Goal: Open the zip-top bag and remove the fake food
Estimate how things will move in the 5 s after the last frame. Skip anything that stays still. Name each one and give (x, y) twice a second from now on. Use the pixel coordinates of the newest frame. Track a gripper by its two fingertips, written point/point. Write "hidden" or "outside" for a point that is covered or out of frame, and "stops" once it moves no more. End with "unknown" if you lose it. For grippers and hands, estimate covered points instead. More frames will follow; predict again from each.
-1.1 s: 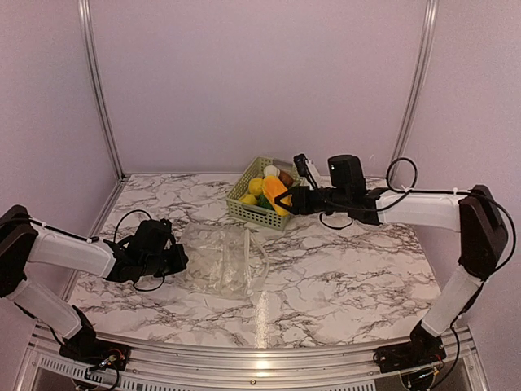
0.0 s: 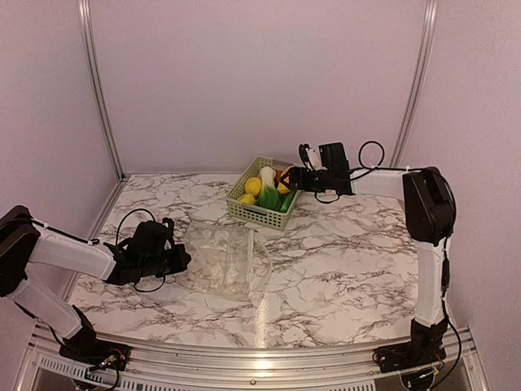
clear zip-top bag: (224, 261) (227, 261) (233, 263) (231, 261) (228, 261) (231, 255) (233, 257) (229, 265) (224, 268) (218, 270) (220, 273)
robot's left gripper: (190, 258)/(190, 258) (190, 255)/(190, 255) (195, 255)/(195, 255) (191, 253)/(191, 253) (190, 251)/(190, 251) (178, 256)/(183, 257) (170, 221)/(191, 221) (184, 221)/(204, 216) (181, 223)/(181, 223) (174, 229)/(177, 228) (148, 204)/(173, 191)
robot's right gripper: (280, 180)/(298, 182) (275, 214)/(286, 213) (272, 230)/(278, 230) (268, 239)/(271, 238) (265, 242)/(267, 242) (272, 232)/(272, 232) (272, 238)/(272, 238) (268, 240)/(268, 240) (279, 233)/(279, 233) (265, 233)/(266, 232) (276, 204)/(293, 199)

